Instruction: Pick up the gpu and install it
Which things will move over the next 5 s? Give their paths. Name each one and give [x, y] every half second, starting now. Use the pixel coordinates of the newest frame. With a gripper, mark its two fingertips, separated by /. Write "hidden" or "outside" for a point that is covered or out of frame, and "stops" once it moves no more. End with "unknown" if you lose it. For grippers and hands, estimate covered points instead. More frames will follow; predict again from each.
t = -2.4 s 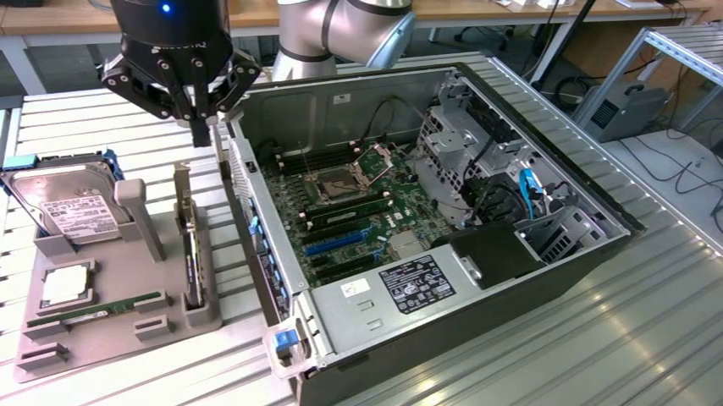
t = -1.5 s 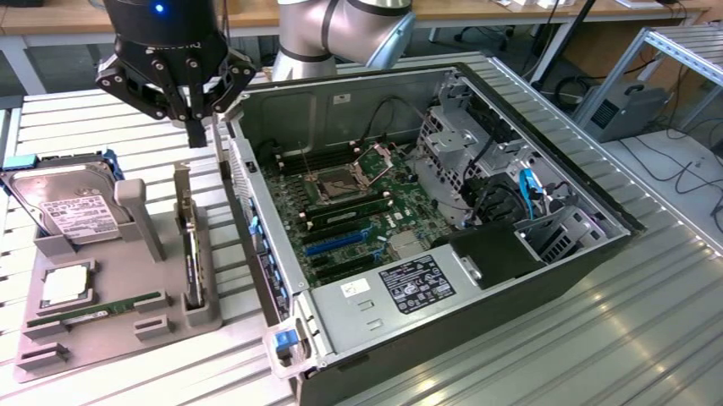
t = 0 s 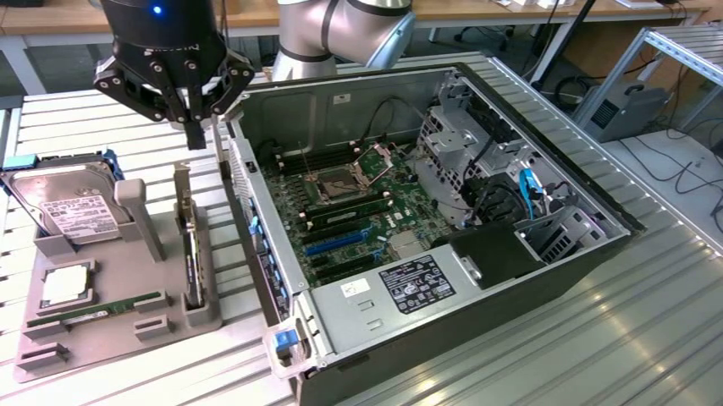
gripper: [276, 127]/[275, 127] [276, 128]/[275, 128] [276, 129]/[275, 129] [276, 130]/[276, 130] [276, 131]/[276, 131] [276, 131]/[275, 131] [274, 132]/[274, 132] [272, 133]/[271, 133] [270, 135]/[269, 135] [268, 137]/[268, 137] [266, 140]/[266, 140]

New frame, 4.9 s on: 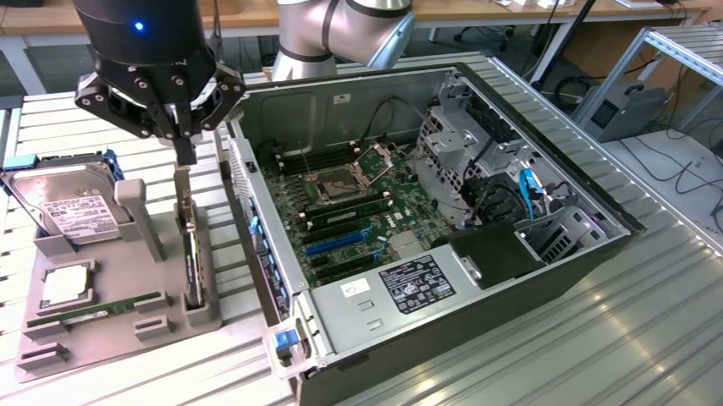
gripper: [267, 139]/[266, 139] [265, 142]/[265, 142] [264, 145]/[263, 145] [262, 148]/[262, 148] [260, 150]/[259, 151] [256, 154]/[255, 154] [252, 157]/[252, 157] [250, 160]/[249, 160] [247, 163]/[247, 163] stops

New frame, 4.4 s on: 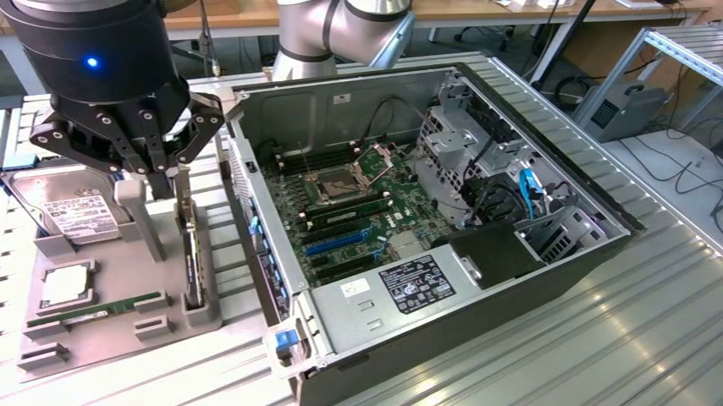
gripper: [246, 165]/[245, 165] [246, 165]/[245, 165] [246, 165]/[245, 165] [253, 164]/[239, 165] [264, 163]/[227, 165] [267, 162]/[224, 165] [267, 162]/[224, 165] [267, 165]/[224, 168] [269, 175]/[228, 178] [275, 196]/[238, 199] [277, 202]/[239, 206]

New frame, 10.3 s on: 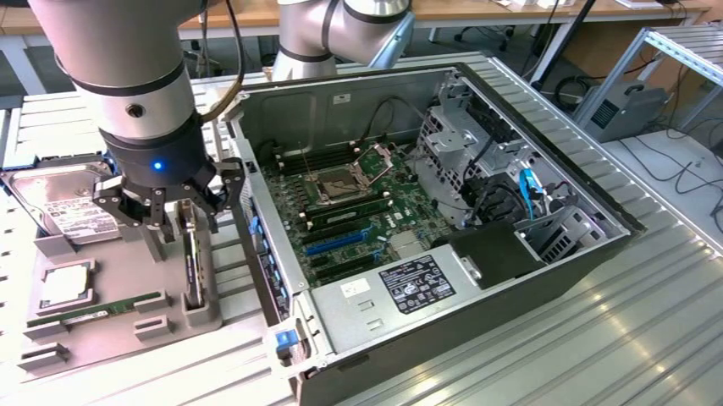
gripper: [279, 206]/[245, 209] [278, 208]/[243, 211] [277, 211]/[243, 214] [276, 213]/[242, 216] [276, 215]/[242, 219] [276, 218]/[242, 221] stops

